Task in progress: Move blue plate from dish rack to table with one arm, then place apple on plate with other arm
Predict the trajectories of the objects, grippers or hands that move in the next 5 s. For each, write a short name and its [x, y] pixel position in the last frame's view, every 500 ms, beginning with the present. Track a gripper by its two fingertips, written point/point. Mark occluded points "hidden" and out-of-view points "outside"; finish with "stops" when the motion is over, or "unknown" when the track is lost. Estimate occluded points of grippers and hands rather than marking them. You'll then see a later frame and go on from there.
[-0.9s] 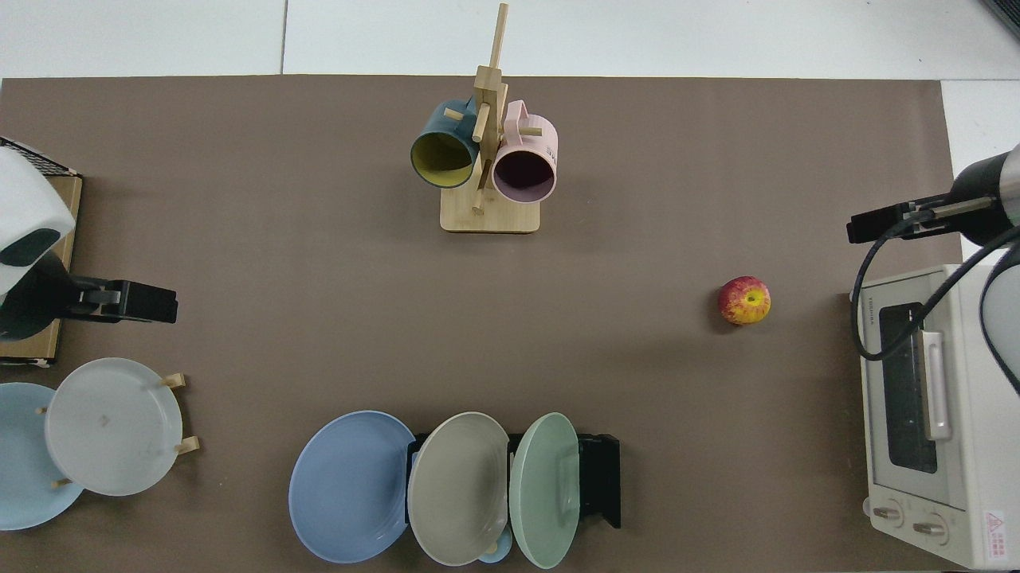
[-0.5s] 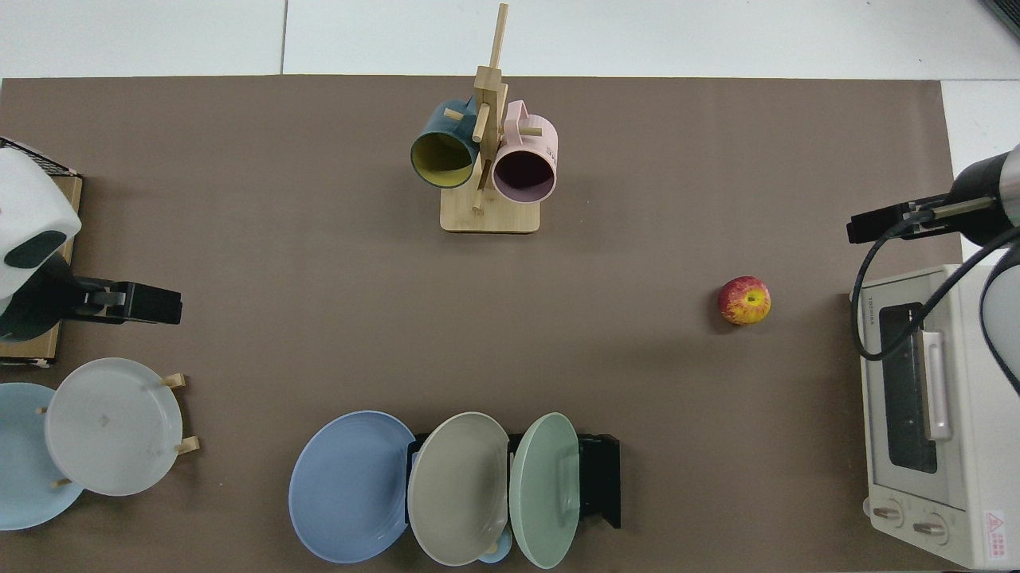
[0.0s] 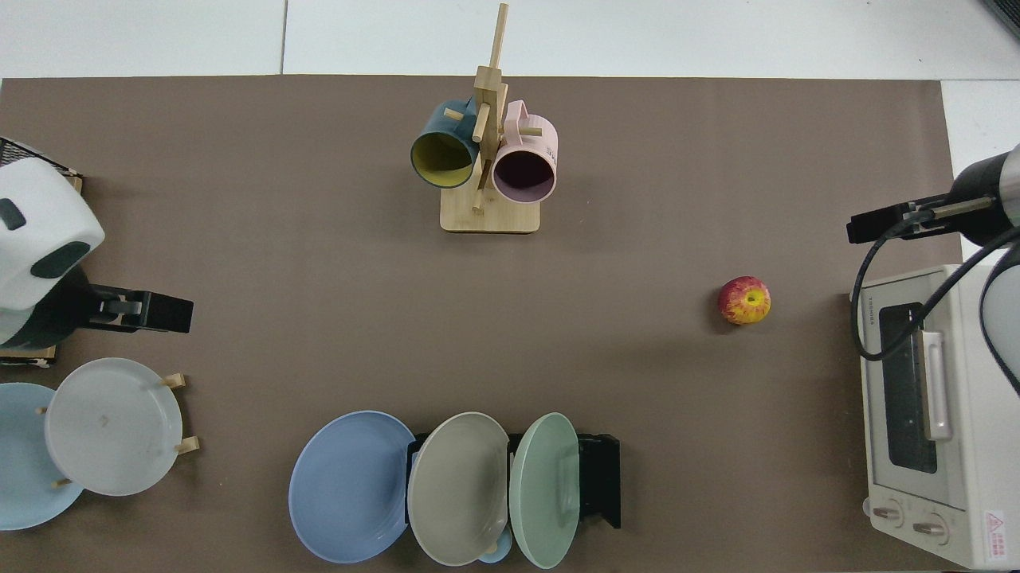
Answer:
blue plate: [352, 487] [352, 487] [352, 487] [352, 487] [352, 487] [351, 479] [322, 441] [337, 363] [431, 319] [487, 324] [492, 333]
red-yellow apple: [744, 301] [744, 301] [744, 301] [744, 301] [744, 301] [744, 301] [744, 301] [744, 301] [744, 301] [760, 283] [785, 259]
robot's left gripper: [183, 321]/[90, 315] [310, 433]/[224, 441] [323, 458]/[247, 467] [326, 459]/[253, 466] [328, 462]/[274, 465] [305, 460]/[294, 461] [269, 446]/[263, 446] [222, 345]/[216, 345] [369, 310]/[365, 311] [438, 328]/[434, 329] [440, 330]/[426, 332]
robot's right gripper: [934, 222]/[855, 234] [934, 222]/[855, 234] [934, 222]/[855, 234] [934, 223]/[855, 234] [890, 242]/[815, 253] [824, 241]/[760, 248] [786, 270]/[730, 276] [772, 288]/[719, 294] [762, 297]/[721, 301] [768, 275]/[727, 279] [812, 246]/[764, 251]

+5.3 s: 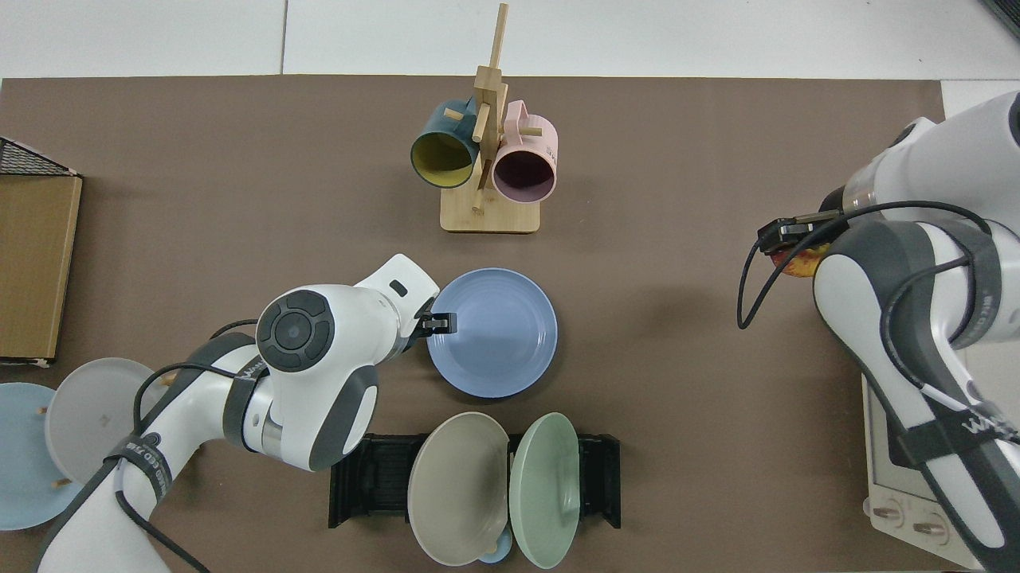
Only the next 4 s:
red-yellow apple: [800, 253] [718, 270] [595, 296] [516, 308] [491, 314] stops
robot's left gripper: [441, 322]/[399, 324] [386, 306]/[322, 307] [248, 271]/[168, 271] [174, 280]/[88, 279] [186, 282]/[100, 279] stops
robot's right gripper: [817, 245]/[768, 248] [749, 257]/[700, 256] [620, 294]/[573, 286] [530, 305]/[487, 294] [515, 315]/[474, 304] [530, 299]/[472, 286] [697, 210]/[632, 211] [857, 186]/[787, 191] [944, 222]/[865, 229]

